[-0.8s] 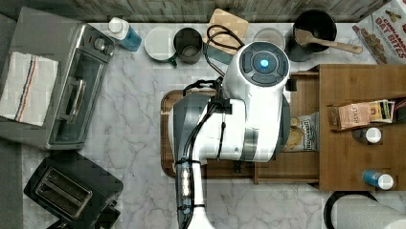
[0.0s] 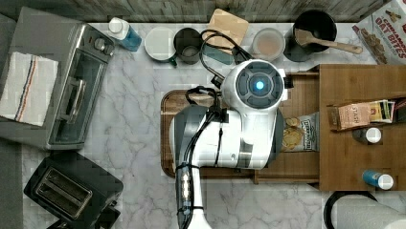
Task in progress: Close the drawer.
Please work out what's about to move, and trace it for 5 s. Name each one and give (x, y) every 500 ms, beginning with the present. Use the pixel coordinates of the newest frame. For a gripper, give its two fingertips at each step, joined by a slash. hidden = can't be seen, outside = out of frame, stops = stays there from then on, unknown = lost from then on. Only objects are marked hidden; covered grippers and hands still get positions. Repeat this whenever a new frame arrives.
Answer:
wooden drawer with black handle: (287, 127) (287, 127) (287, 127) (287, 127) (287, 127) (292, 127) (313, 127) (337, 127) (341, 127) stops
robot gripper: (235, 105)/(240, 109) (223, 110)/(227, 114) (210, 116)/(214, 119) (205, 119)/(209, 122) (213, 119)/(217, 122) (236, 118)/(240, 122) (265, 116)/(269, 120) (294, 113)/(298, 116) (298, 112)/(302, 116) (296, 113)/(300, 117) (294, 113)/(298, 117)

